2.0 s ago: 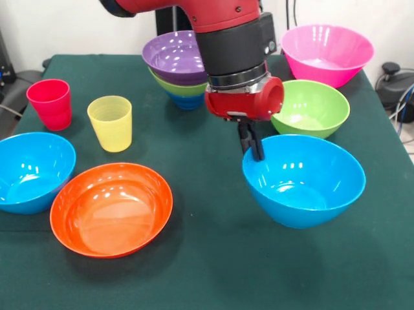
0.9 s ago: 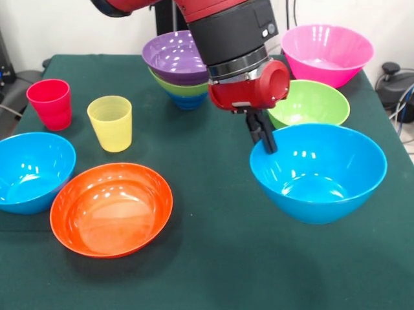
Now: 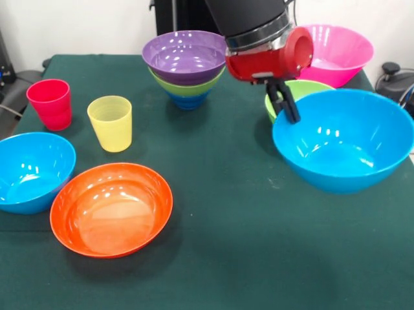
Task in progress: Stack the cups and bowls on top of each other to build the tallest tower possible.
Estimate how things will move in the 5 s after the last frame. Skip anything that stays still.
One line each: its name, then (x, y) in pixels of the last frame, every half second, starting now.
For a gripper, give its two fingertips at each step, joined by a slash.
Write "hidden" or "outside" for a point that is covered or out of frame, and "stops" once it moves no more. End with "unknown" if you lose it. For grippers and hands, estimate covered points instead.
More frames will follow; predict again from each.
blue bowl: (343, 139) (347, 103) (321, 68) (300, 41) (290, 28) (295, 24) (285, 21) (251, 21) (245, 16) (239, 6) (216, 4)
gripper: (292, 118)/(292, 118) (289, 81)/(289, 81) (262, 46)/(262, 46) (245, 21)/(245, 21) (238, 9)/(238, 9) (243, 4)/(243, 4) (234, 3)/(234, 3) (205, 2)/(205, 2) outside outside outside

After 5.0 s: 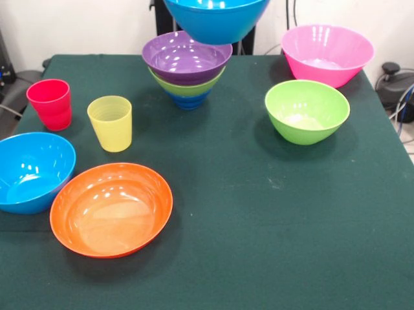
blue bowl: (216, 4) (201, 4) (208, 4) (209, 6) (209, 7) (210, 7) (208, 9) (190, 11) (183, 12) (186, 14) (186, 16)
gripper: outside outside outside outside outside outside outside outside outside outside (149, 2)/(149, 2)

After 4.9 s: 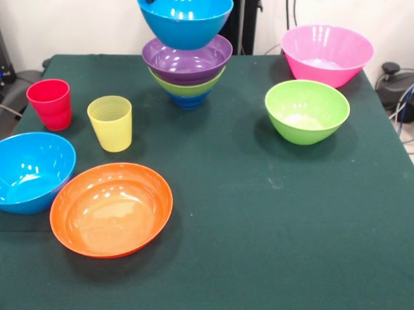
blue bowl: (185, 15) (190, 19) (193, 26) (197, 28) (198, 27) (195, 26) (191, 26) (189, 28) (190, 32) (193, 33) (196, 34)
gripper: (149, 2)/(149, 2) (152, 6)/(152, 6) (157, 14)/(157, 14) (161, 16)/(161, 16) (162, 15)/(162, 15) (157, 13)/(157, 13) (155, 13)/(155, 13) (156, 17)/(156, 17) (155, 20)/(155, 20) (158, 22)/(158, 22) (165, 23)/(165, 23)

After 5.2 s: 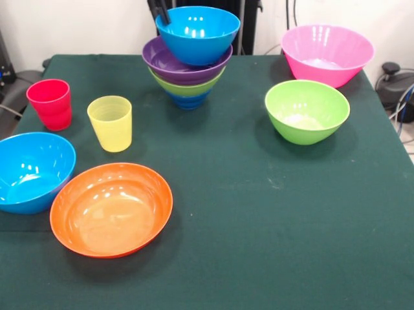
blue bowl: (197, 34) (197, 35) (197, 35) (198, 36) (196, 36) (191, 36) (188, 46) stops
gripper: (165, 24)/(165, 24) (166, 24)/(166, 24) (167, 25)/(167, 25) (170, 25)/(170, 25) (166, 25)/(166, 25) (162, 26)/(162, 26) (162, 26)/(159, 27) (170, 25)/(155, 29) (172, 25)/(157, 29) (169, 21)/(153, 25) (171, 20)/(154, 23)

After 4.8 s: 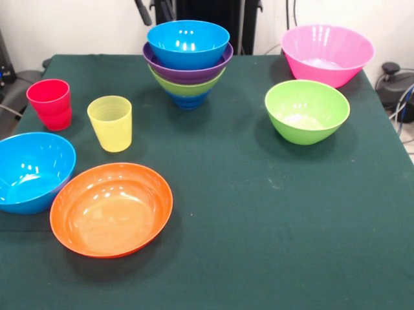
gripper: (170, 19)/(153, 23) (167, 23)/(150, 26) (165, 27)/(147, 29) (175, 38)/(155, 40) (182, 47)/(161, 49) (176, 57)/(154, 58) (169, 67)/(148, 66) (171, 80)/(152, 77) (169, 81)/(150, 77) (167, 81)/(148, 77) (151, 86)/(133, 81)

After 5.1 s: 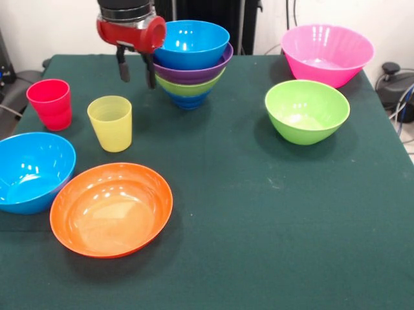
gripper: (140, 89)/(121, 84) (126, 96)/(108, 89) (135, 103)/(116, 97) (142, 111)/(124, 105) (142, 114)/(124, 108) (152, 120)/(134, 114) (159, 123)/(141, 118) (158, 132)/(139, 127) (165, 146)/(146, 141) (166, 148)/(147, 143) (166, 150)/(146, 145)

